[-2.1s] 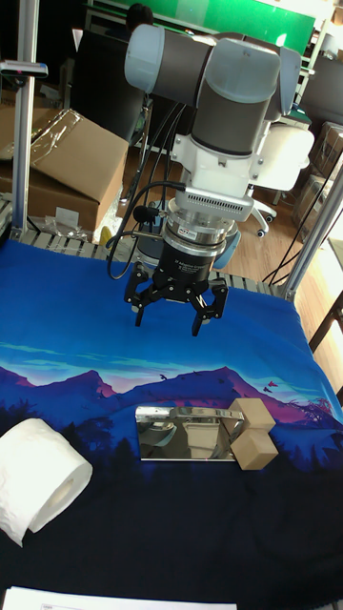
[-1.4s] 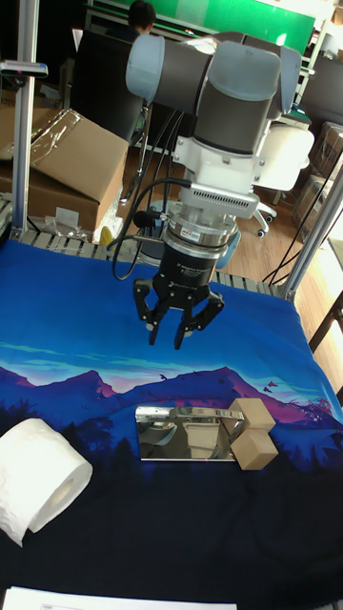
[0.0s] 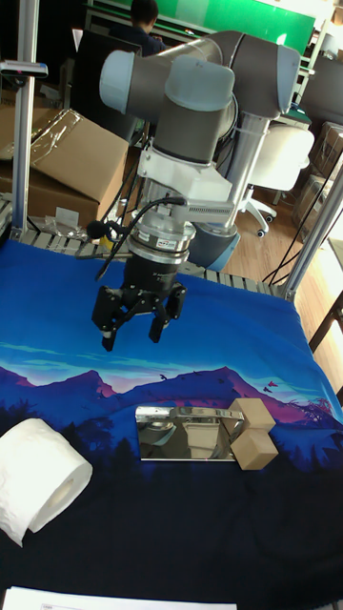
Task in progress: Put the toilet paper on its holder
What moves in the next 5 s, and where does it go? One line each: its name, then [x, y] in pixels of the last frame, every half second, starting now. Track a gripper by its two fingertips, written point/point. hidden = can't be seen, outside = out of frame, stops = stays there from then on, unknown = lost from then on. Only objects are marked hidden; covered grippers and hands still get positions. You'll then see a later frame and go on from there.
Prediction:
black two-finger gripper: [108, 350]/[155, 342] [101, 354]/[151, 348] [94, 357]/[147, 353] [83, 365]/[136, 358] [67, 377]/[120, 364] [51, 389]/[103, 370] [46, 393]/[100, 374] [36, 404]/[90, 381] [21, 420]/[74, 393] [12, 441]/[64, 410] [5, 464]/[59, 429]

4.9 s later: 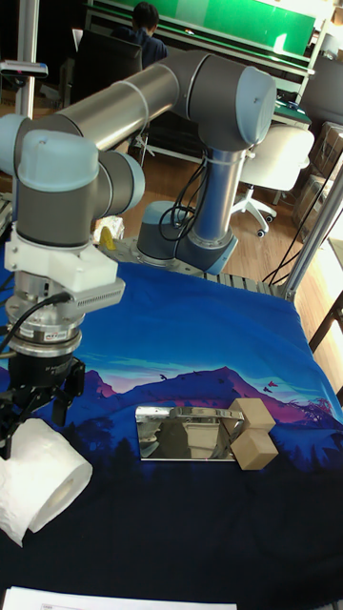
white toilet paper roll: [41, 476] [39, 484] [39, 488] [37, 491] [36, 495] [36, 484] [36, 473] [44, 469] [58, 471] [71, 473] [71, 474]
black two-finger gripper: [5, 459]/[58, 425] [6, 483]/[60, 445] [8, 492]/[62, 453] [11, 498]/[64, 459] [14, 504]/[65, 465] [18, 492]/[64, 456] [21, 480]/[64, 446] [25, 472]/[68, 438] [29, 466]/[77, 431] [33, 460]/[86, 424] [42, 471]/[95, 436]

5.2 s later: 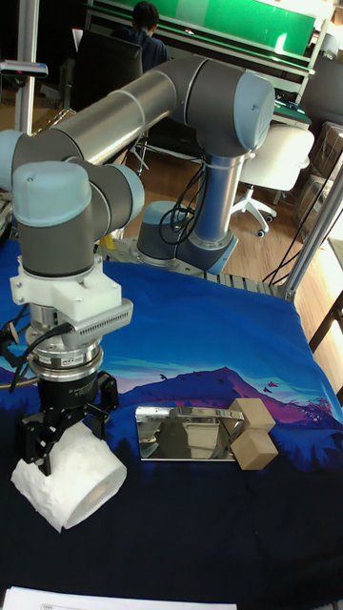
white toilet paper roll: [71, 474] [68, 475] [65, 477] [59, 466] [56, 459] [58, 459] [59, 459] [59, 459] [59, 458] [59, 457] [52, 462]
black two-finger gripper: [46, 475]/[99, 441] [44, 480]/[91, 446] [43, 484]/[83, 451] [39, 475]/[74, 441] [37, 467]/[74, 432] [38, 467]/[79, 429] [38, 468]/[85, 427] [44, 467]/[90, 427] [50, 466]/[96, 428] [57, 465]/[101, 428] [49, 474]/[87, 437]

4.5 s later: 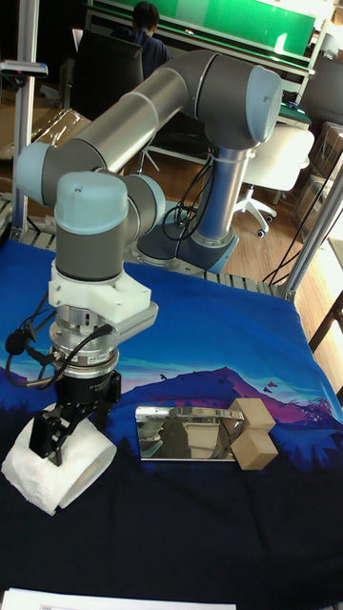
white toilet paper roll: [59, 457] [52, 462] [47, 461] [48, 449] [58, 438] [68, 428] [85, 420] [112, 417] [123, 413] [130, 410] [137, 408]
black two-finger gripper: [57, 465]/[101, 428] [49, 474]/[87, 437] [43, 472]/[76, 436] [47, 457]/[74, 423] [60, 446]/[83, 414] [73, 435]/[91, 405] [92, 427]/[106, 397] [119, 423]/[131, 394] [131, 418]/[143, 390] [139, 415]/[151, 387] [147, 413]/[158, 385]

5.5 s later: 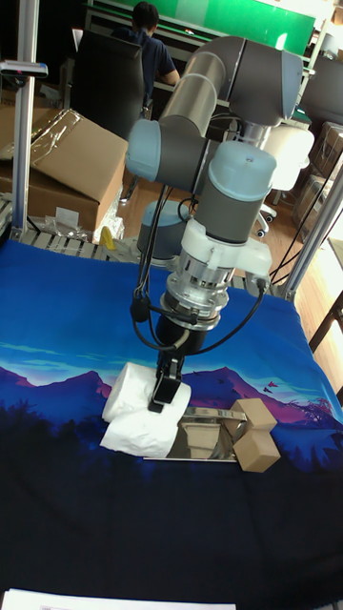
white toilet paper roll: [145, 407] [148, 406] [148, 406] [148, 406] [152, 405] [156, 404] [160, 404] [168, 406] [175, 409] [183, 412] [182, 412]
black two-finger gripper: [155, 412]/[166, 384] [157, 411]/[168, 383] [158, 410]/[168, 382] [158, 410]/[168, 382] [161, 409]/[171, 381] [165, 408]/[175, 380] [169, 407]/[179, 380] [176, 409]/[185, 381] [185, 411]/[192, 383] [193, 414]/[198, 386] [191, 414]/[197, 386]

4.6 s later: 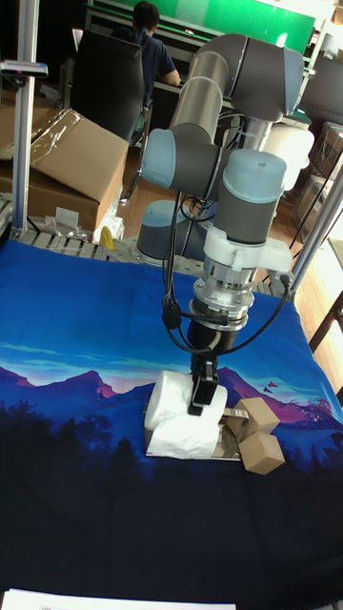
white toilet paper roll: [185, 412] [181, 412] [178, 411] [175, 410] [173, 410] [175, 406] [180, 405] [186, 406] [191, 407] [195, 407] [201, 405]
chrome toilet paper holder: [193, 432] [193, 431] [193, 431] [194, 430] [194, 429] [195, 425] [196, 423] [198, 423] [199, 421] [200, 419] [200, 416]
wooden cube: [256, 418] [256, 418] [256, 417] [257, 417] [257, 417] [258, 415] [259, 415] [261, 415] [262, 414] [262, 412] [263, 411]
black two-finger gripper: [195, 414]/[199, 386] [191, 414]/[196, 386] [187, 414]/[193, 385] [186, 413]/[191, 384] [184, 412]/[189, 384] [186, 408]/[191, 380] [190, 407]/[195, 379] [196, 408]/[201, 380] [201, 409]/[205, 381] [206, 408]/[208, 381] [211, 406]/[213, 378]

